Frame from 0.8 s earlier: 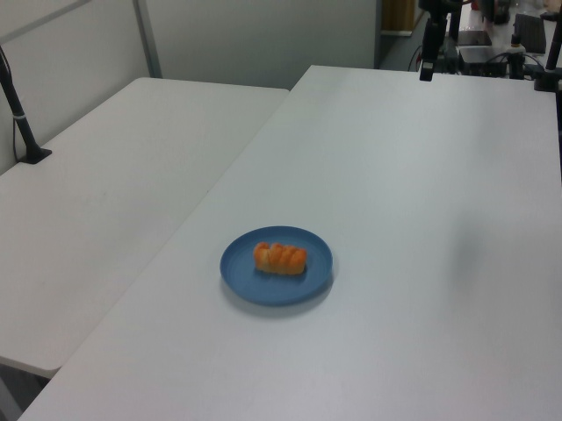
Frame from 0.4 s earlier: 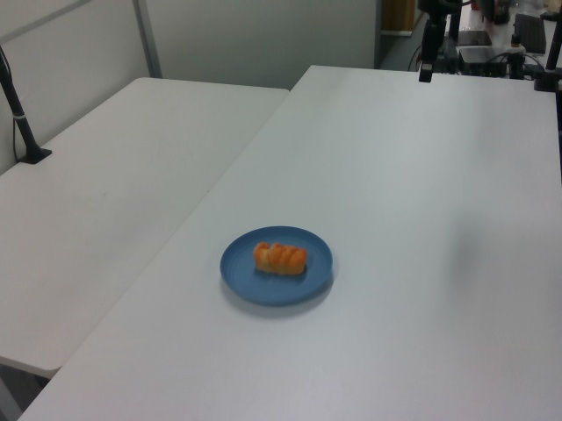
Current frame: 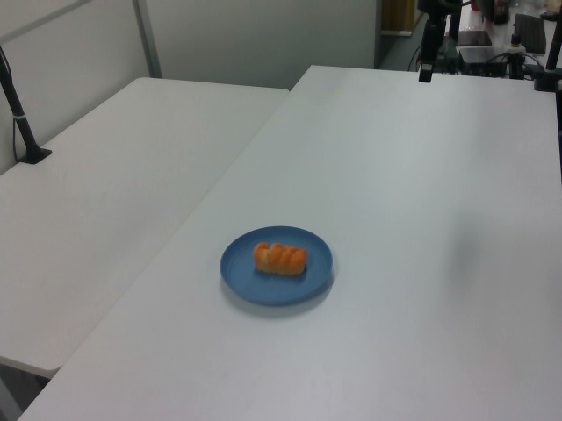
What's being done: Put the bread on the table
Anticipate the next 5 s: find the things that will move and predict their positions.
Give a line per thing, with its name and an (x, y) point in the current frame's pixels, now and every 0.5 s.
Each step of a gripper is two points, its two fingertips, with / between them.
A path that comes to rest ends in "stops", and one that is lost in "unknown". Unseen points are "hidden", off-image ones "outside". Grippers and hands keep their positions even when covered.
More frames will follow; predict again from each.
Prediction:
gripper: (428, 66)/(423, 82) (428, 67)/(423, 82) (428, 68)/(423, 83) (429, 68)/(424, 84) (431, 76)/(428, 92) (376, 108)/(371, 126) (320, 167)/(309, 190) (289, 212)/(276, 236) (283, 239)/(270, 265) (283, 245)/(273, 269) (280, 250)/(274, 262)

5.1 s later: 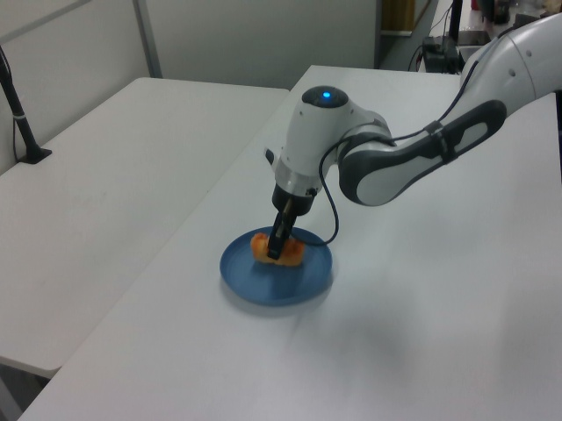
orange bread roll: (278, 249) (296, 189) (339, 122) (390, 81) (435, 55) (459, 79) (462, 111) (462, 117) stops
gripper: (279, 244)/(273, 256) (288, 190)/(282, 201) (338, 119)/(333, 128) (395, 74)/(392, 81) (435, 54)/(434, 60) (466, 79)/(466, 85) (461, 110)/(459, 117) (461, 118)/(459, 126) (461, 90)/(451, 103) (465, 38)/(445, 46) (471, 20)/(454, 30)

